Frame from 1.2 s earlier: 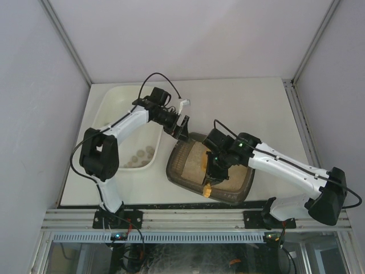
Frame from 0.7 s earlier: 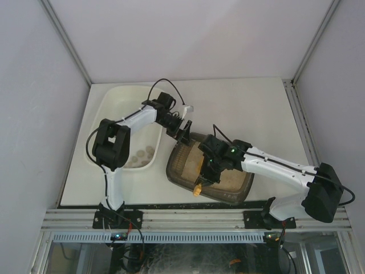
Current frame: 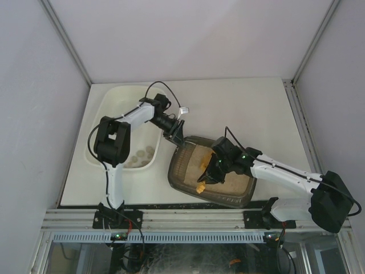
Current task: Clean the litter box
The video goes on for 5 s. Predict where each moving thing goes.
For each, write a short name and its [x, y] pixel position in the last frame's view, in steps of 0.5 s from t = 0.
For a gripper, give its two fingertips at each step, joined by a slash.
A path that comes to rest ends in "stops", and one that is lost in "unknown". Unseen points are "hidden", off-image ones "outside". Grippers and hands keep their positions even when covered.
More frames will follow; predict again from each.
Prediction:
dark litter box with sand: [212, 172] [214, 173] [215, 173] [217, 174] [219, 172] [221, 171] stops
orange litter scoop: [206, 167] [202, 164] [200, 162] [201, 163] [209, 164] [218, 165] [222, 165] [224, 164] [226, 162] stops
robot's left gripper: [182, 147]/[186, 147] [184, 146]/[186, 146] [185, 146]/[188, 146] [186, 144]/[188, 145] [189, 144]/[191, 144] [191, 141]/[193, 141] [197, 129]/[200, 129] [189, 124]/[199, 126] [160, 125]/[173, 138] [139, 128]/[155, 141] [132, 129]/[149, 139]
robot's right gripper: [200, 181]/[201, 181] [193, 181]/[193, 181] [189, 179]/[189, 179] [189, 182]/[189, 182] [202, 187]/[202, 187] [209, 189]/[209, 189] [209, 186]/[209, 186] [209, 186]/[209, 186] [210, 188]/[210, 188] [215, 180]/[215, 180] [214, 182]/[214, 182]

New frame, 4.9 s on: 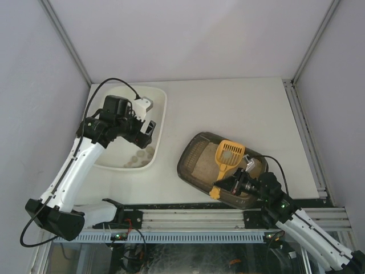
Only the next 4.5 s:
orange litter scoop: [226, 163] [209, 156] [181, 147] [152, 138] [145, 147] [152, 147] [184, 150] [206, 157] [214, 164] [219, 168]
small grey litter clump: [226, 155] [197, 150] [157, 139] [116, 128] [107, 126] stops
robot's left gripper: [134, 129]/[151, 140] [95, 126]/[113, 122] [69, 126]/[86, 118] [71, 129]/[86, 120] [73, 128]/[88, 119] [77, 129]/[90, 120] [82, 130]/[95, 122] [90, 131]/[103, 124] [93, 131]/[106, 124] [95, 131]/[107, 125]
robot's right gripper: [214, 183]/[214, 183] [201, 172]/[201, 172] [152, 148]/[153, 148] [152, 156]/[153, 156] [168, 162]/[168, 161] [178, 157]/[178, 157] [205, 161]/[205, 161] [236, 171]/[236, 171] [239, 182]/[240, 182] [235, 162]/[250, 144]

